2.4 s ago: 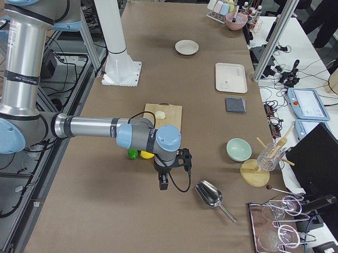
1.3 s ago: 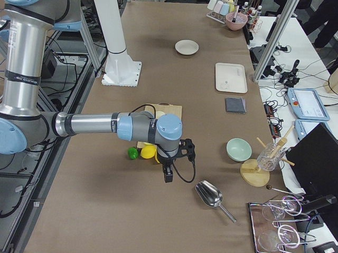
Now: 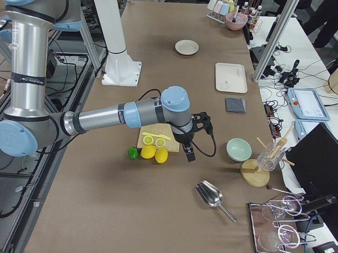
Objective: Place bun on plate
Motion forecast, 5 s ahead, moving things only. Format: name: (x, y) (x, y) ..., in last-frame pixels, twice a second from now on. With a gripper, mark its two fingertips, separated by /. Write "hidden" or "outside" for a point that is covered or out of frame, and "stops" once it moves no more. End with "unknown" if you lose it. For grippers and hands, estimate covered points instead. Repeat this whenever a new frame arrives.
round cream plate: (186, 47) (186, 47) (186, 47) (186, 47) (186, 47) (186, 47) (186, 47) (188, 48) (188, 52) (185, 61) (181, 69)
robot's left gripper: outside outside/(198, 0) (196, 14)/(194, 17) (191, 29)/(190, 32) (188, 38)/(187, 40) (187, 40)/(186, 42) (186, 41)/(186, 42) (186, 42)/(186, 43) (189, 44)/(189, 44) (185, 55)/(185, 55) (179, 65)/(179, 65)
robot's right gripper: (185, 143)/(191, 160) (186, 140)/(190, 158) (187, 130)/(189, 145) (186, 123)/(187, 137) (184, 121)/(186, 135) (184, 121)/(186, 135) (184, 121)/(185, 135) (184, 121)/(185, 135) (185, 119)/(186, 133) stops

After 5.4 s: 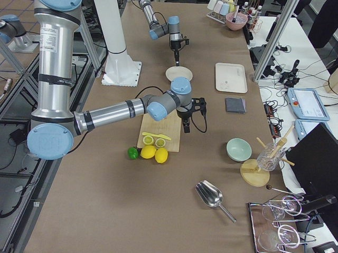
pale yellow bun: hidden (160, 115) (160, 115) (160, 115) (160, 115) (160, 115) (160, 115) (165, 105) (172, 93) (179, 82) (181, 78)
robot's left gripper: (177, 66)/(177, 66) (179, 59)/(179, 60) (192, 41)/(191, 43) (204, 19)/(202, 24) (207, 8)/(203, 13) stops
robot's right gripper: (186, 118)/(187, 132) (185, 113)/(186, 127) (179, 105)/(178, 117) (170, 102)/(168, 114) (164, 107)/(162, 118) (162, 111)/(160, 121) (160, 114)/(159, 121) (161, 112)/(160, 115) (170, 100)/(170, 102) (178, 84)/(178, 85) (183, 75)/(182, 77)

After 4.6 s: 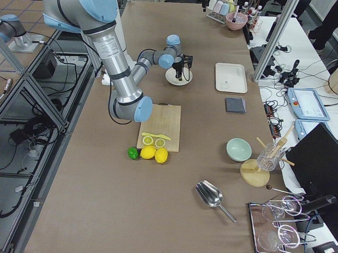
robot's left gripper: (207, 7)/(203, 12) (206, 7)/(203, 12) (207, 7)/(203, 12) (206, 6)/(203, 11) outside/(199, 2) outside outside outside outside stops
robot's right gripper: (180, 81)/(180, 82) (183, 74)/(182, 77) (182, 69)/(179, 78) (183, 68)/(180, 76) (189, 70)/(186, 79) (196, 77)/(195, 87) (205, 96)/(207, 108) (199, 129)/(203, 145) (170, 162)/(172, 182) (156, 170)/(157, 191) (170, 168)/(173, 188)

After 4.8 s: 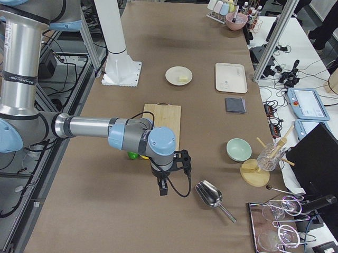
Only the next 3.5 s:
robot's right gripper: (162, 170)/(165, 190) (174, 168)/(174, 188) (168, 175)/(167, 195) (165, 174)/(164, 194) (164, 176)/(163, 196) (165, 167)/(165, 187) (164, 163)/(165, 182) (164, 163)/(164, 182)

